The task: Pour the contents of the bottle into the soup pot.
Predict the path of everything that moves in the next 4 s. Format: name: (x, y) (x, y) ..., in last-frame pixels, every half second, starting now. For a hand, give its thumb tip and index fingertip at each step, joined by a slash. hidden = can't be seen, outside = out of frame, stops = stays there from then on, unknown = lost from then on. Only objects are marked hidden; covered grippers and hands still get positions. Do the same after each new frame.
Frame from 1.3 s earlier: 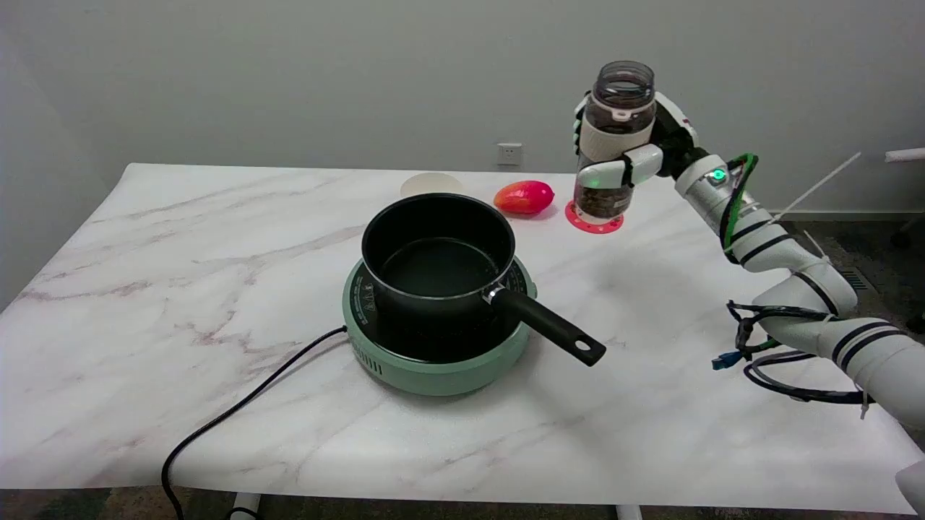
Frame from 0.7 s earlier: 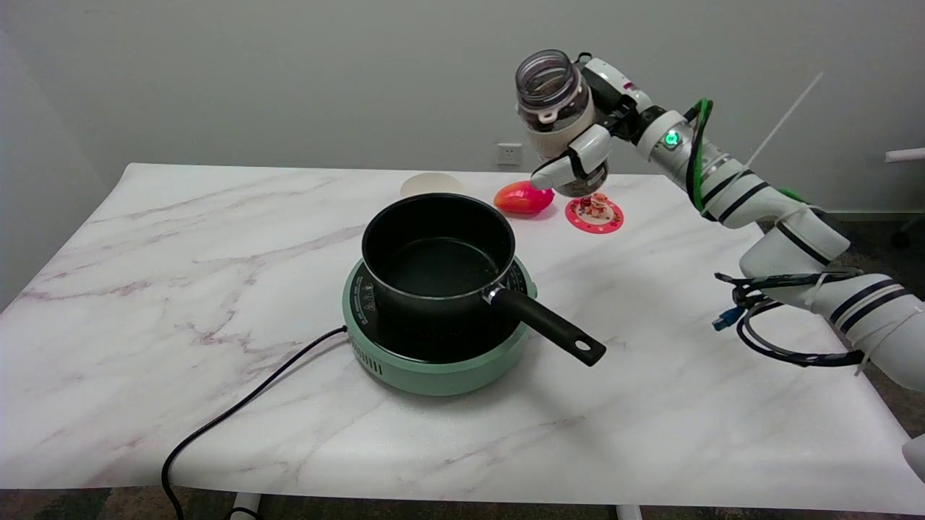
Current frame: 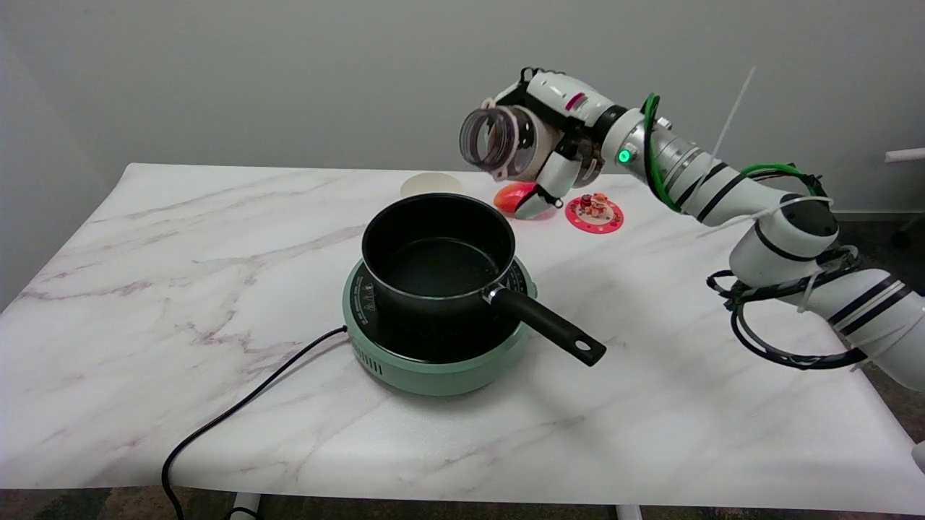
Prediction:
clear plastic bottle: (528, 144) (525, 144) (523, 144) (520, 144) (520, 140) (519, 136) (519, 131) (517, 122) (516, 117)
five-fingered robot hand: (520, 212)/(487, 113) (527, 209)/(478, 119) (533, 206)/(470, 125) (539, 202)/(461, 131) (542, 196)/(460, 130) (545, 190)/(459, 129) (548, 183)/(458, 128) (548, 175)/(456, 123) (548, 170)/(455, 120)

